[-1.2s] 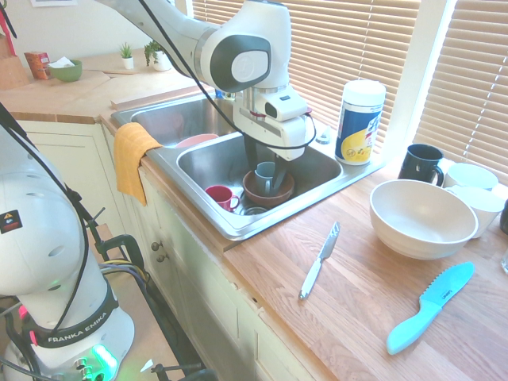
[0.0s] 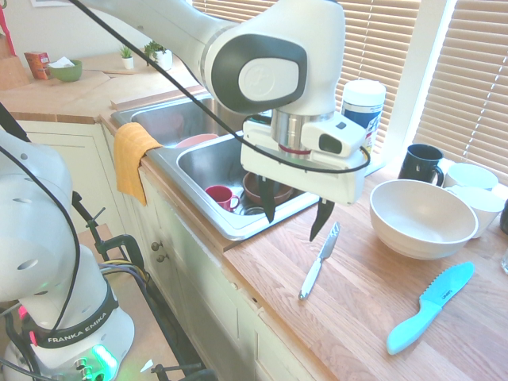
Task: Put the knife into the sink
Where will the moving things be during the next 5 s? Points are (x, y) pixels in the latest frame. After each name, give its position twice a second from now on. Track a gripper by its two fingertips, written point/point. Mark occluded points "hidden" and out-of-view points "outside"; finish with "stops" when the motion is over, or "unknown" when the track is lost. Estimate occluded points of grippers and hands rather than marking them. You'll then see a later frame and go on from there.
silver table knife: (321, 259) (321, 259) (321, 259) (321, 259) (321, 261) (322, 260) (323, 248) (327, 226) (310, 192) (278, 160) (269, 164)
gripper: (312, 235)/(274, 219) (314, 261)/(275, 242) (319, 282)/(281, 262) (321, 287)/(284, 266) (318, 284)/(287, 267) (315, 279)/(293, 266) (307, 270)/(304, 268) (320, 238)/(317, 236) (299, 193)/(297, 192) (261, 164)/(259, 163) (256, 172)/(255, 171)

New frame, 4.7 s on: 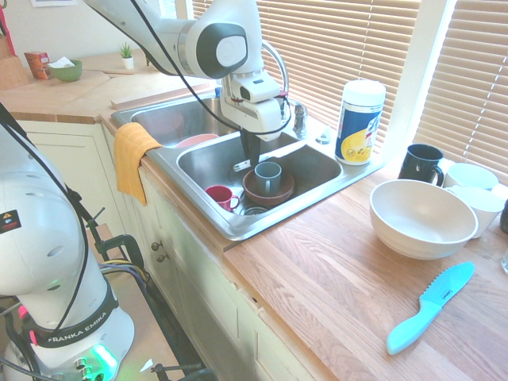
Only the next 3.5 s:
silver table knife: (270, 155) (269, 168) (273, 179) (279, 190) (276, 201) (274, 207) hidden hidden
gripper: (257, 165)/(256, 164) (256, 178)/(254, 177) (260, 188)/(259, 187) (267, 196)/(266, 195) (270, 206)/(269, 205) (269, 214)/(268, 213) stops

